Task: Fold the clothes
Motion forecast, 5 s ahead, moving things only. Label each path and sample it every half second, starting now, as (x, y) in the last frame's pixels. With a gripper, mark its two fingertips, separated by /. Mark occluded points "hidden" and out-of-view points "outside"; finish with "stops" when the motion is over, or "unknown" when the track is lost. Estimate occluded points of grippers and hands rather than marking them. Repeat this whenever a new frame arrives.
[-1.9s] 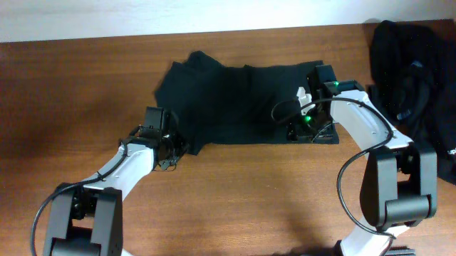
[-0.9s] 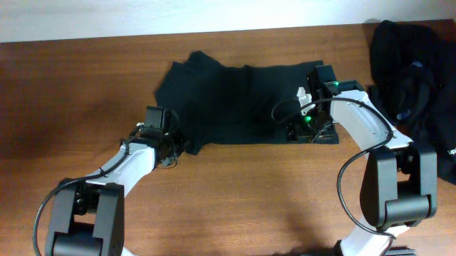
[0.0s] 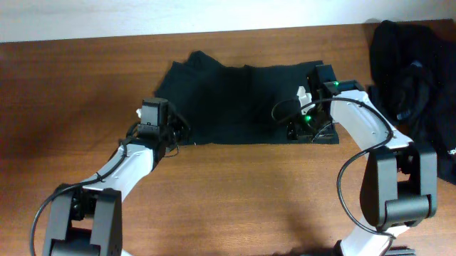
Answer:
robot's left gripper: (184, 122)/(184, 122) (182, 107)/(183, 106) (182, 104)/(183, 102) (183, 106)/(184, 105) (177, 117)/(177, 117) (177, 123)/(177, 123) (175, 132)/(175, 132) (172, 134)/(172, 134) (171, 136)/(171, 136) (168, 142)/(168, 142) (168, 143)/(168, 143)
robot's right gripper: (289, 137)/(310, 136) (289, 138)/(310, 136) (289, 138)/(310, 137) (288, 138)/(311, 137) (298, 131)/(298, 131) (300, 129)/(300, 129) (302, 137)/(302, 137) (307, 144)/(307, 144) (310, 151)/(310, 151) (313, 141)/(314, 141) (308, 131)/(309, 131)

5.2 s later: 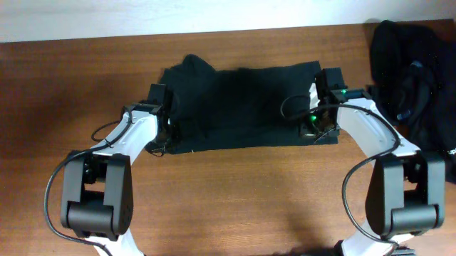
robot's left gripper: (168, 142)/(168, 142) (168, 142)/(168, 142) (168, 142)/(168, 142) (168, 142)/(168, 142) (168, 142)/(168, 142) (168, 142)/(168, 142) (168, 142)/(168, 142) (168, 142)/(168, 142) (165, 119)/(165, 119) (172, 116)/(176, 115) (186, 120)/(198, 119)
robot's right gripper: (306, 131)/(306, 131) (294, 132)/(294, 132) (290, 129)/(290, 129) (289, 125)/(289, 125) (287, 124)/(288, 124) (288, 127)/(288, 127) (285, 129)/(285, 129) (282, 118)/(282, 118) (282, 104)/(286, 104) (303, 123)/(307, 123) (297, 134)/(307, 135)

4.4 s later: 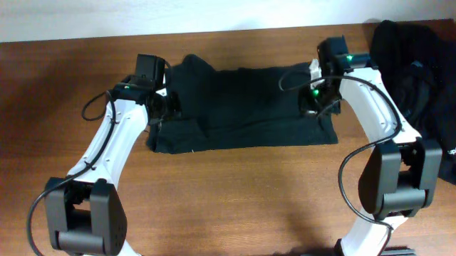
robot's left gripper: (168, 112)/(171, 112) (186, 119)/(197, 119) (187, 127)/(201, 126) (190, 122)/(203, 119) (190, 121)/(202, 119) (190, 121)/(203, 119) (196, 122)/(205, 120) (205, 128)/(208, 127) (208, 120)/(208, 120) (206, 107)/(207, 107) (202, 95)/(214, 93)
robot's right gripper: (303, 115)/(306, 115) (299, 133)/(306, 134) (293, 137)/(310, 140) (292, 138)/(309, 141) (296, 139)/(305, 140) (293, 138)/(315, 141) stops

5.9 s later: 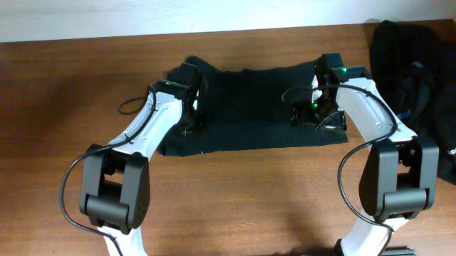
dark green T-shirt: (246, 109) (246, 109) (245, 109) (242, 111) (239, 113) (238, 114) (237, 122) (237, 128) (237, 132) (237, 135) (237, 137)
robot's left gripper: (185, 130)/(200, 129) (173, 140)/(185, 137) (172, 142)/(183, 140) (168, 151)/(179, 149) (162, 154)/(173, 151) (161, 157)/(172, 154) (159, 162)/(170, 159) (158, 168)/(170, 165) (155, 177)/(170, 173) (146, 98)/(173, 90) (141, 78)/(175, 68)
robot's right gripper: (294, 126)/(325, 130) (297, 125)/(327, 128) (315, 129)/(315, 129) (314, 144)/(314, 144) (313, 136)/(313, 136) (314, 142)/(314, 142) (316, 156)/(316, 156) (317, 166)/(317, 166) (307, 164)/(328, 167) (304, 110)/(335, 115) (305, 85)/(341, 91)

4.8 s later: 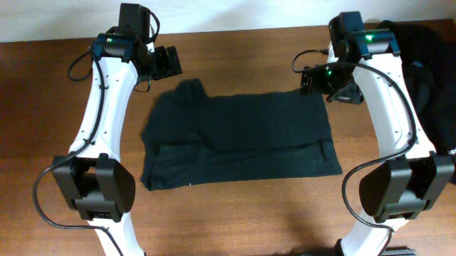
robot's left gripper: (141, 78)/(175, 68) (141, 72)/(175, 66) (127, 75)/(162, 70) (148, 81)/(177, 79) (151, 84)/(176, 85) (157, 88)/(177, 89) stops
robot's right gripper: (304, 92)/(340, 98) (307, 79)/(342, 83) (332, 74)/(365, 80) (321, 82)/(351, 86) (319, 72)/(349, 74) (312, 69)/(342, 69) (307, 78)/(333, 78) (303, 88)/(326, 89) (297, 94)/(319, 93) (297, 89)/(320, 89) (299, 89)/(320, 88)

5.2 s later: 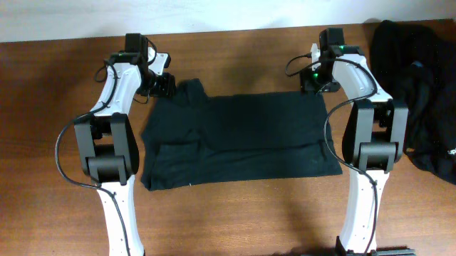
dark green T-shirt: (237, 137) (237, 137) (237, 137) (237, 137) (235, 133) (233, 127) (233, 128) (234, 128) (234, 130) (234, 133) (234, 135)
robot's left gripper: (160, 89)/(176, 89) (160, 88)/(176, 89) (163, 86)/(173, 87) (162, 91)/(174, 92) (168, 94)/(168, 94) (161, 78)/(161, 78) (161, 83)/(161, 83) (161, 86)/(161, 86) (158, 89)/(158, 89) (159, 96)/(159, 96) (159, 99)/(159, 99)
robot's right gripper: (302, 90)/(320, 89) (310, 90)/(312, 90) (310, 90)/(312, 90) (310, 90)/(312, 90) (310, 90)/(312, 90) (311, 91)/(311, 91) (312, 92)/(312, 92) (315, 87)/(315, 87) (314, 95)/(314, 95) (316, 94)/(317, 94) (316, 99)/(316, 99)

